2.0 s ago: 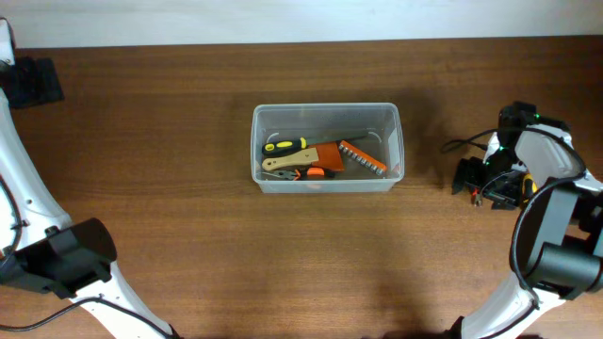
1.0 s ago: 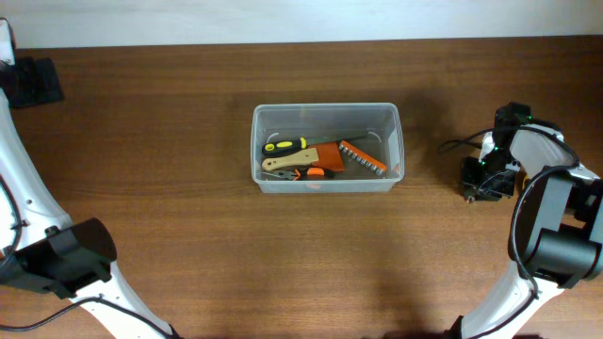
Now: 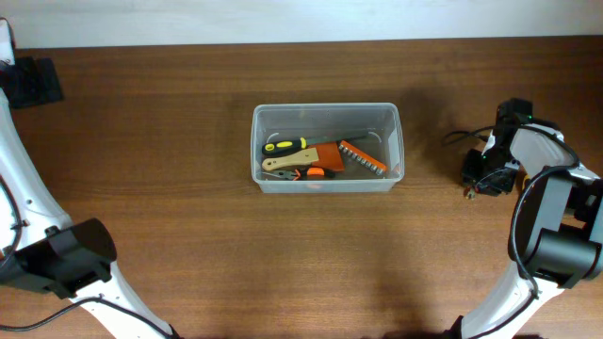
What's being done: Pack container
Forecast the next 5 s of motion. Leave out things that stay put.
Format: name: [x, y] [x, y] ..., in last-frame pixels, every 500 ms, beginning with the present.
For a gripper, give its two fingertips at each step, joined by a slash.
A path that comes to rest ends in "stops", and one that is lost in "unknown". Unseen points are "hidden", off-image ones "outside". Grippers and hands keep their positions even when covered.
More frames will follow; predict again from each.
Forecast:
red-handled cutting pliers: [477, 179] [478, 180] [461, 137] [433, 67] [340, 133] [345, 163] [358, 170] stops
robot's right gripper: [465, 186]/[477, 191] [467, 189]/[475, 192] [489, 147]/[494, 149] [417, 101]/[421, 100] [335, 149]/[336, 147] [363, 164]/[364, 161] [358, 172]/[364, 156] [444, 89]/[489, 73] [523, 152]/[563, 168] [514, 193]/[552, 210] [510, 189]/[546, 203]

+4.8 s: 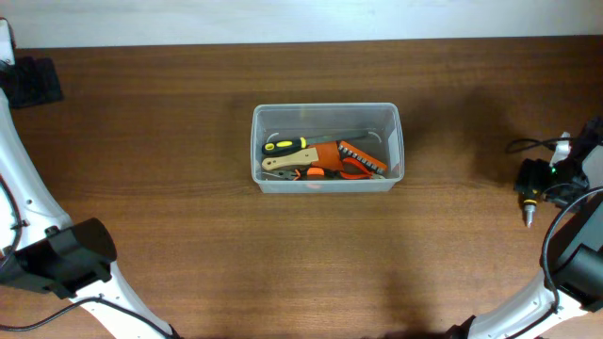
stubby yellow and black screwdriver: [529, 198] [529, 198] [518, 198] [485, 119] [414, 111] [346, 126] [350, 133] stops
robot's right gripper: [516, 188]/[555, 202] [513, 193]/[534, 200] [511, 194]/[518, 197] [493, 125]/[500, 126] [354, 95]/[358, 89] [351, 130]/[351, 125] [360, 133]/[364, 120] [383, 68]/[405, 41] [404, 108]/[458, 45] [421, 102]/[482, 39] [506, 132]/outside

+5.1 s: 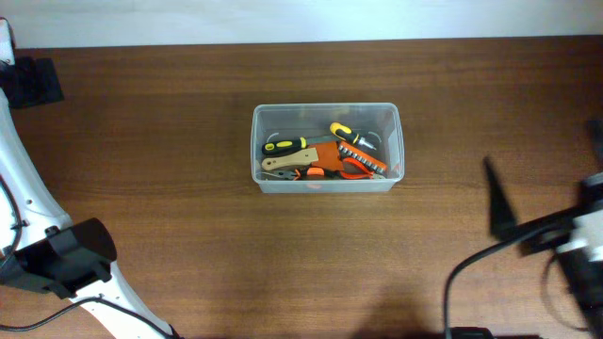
robot's left gripper: outside/[56, 88] outside/[56, 88] outside/[56, 88] outside/[56, 88] outside/[56, 88] outside/[56, 88] [28, 94]/[91, 88] [119, 59]/[188, 72] [151, 169]/[210, 179] [167, 204]/[219, 213] [168, 212]/[219, 220]
robot's right gripper: [481, 160]/[571, 126] [403, 235]/[452, 207] [400, 232]/[446, 210] [404, 231]/[450, 213] stops

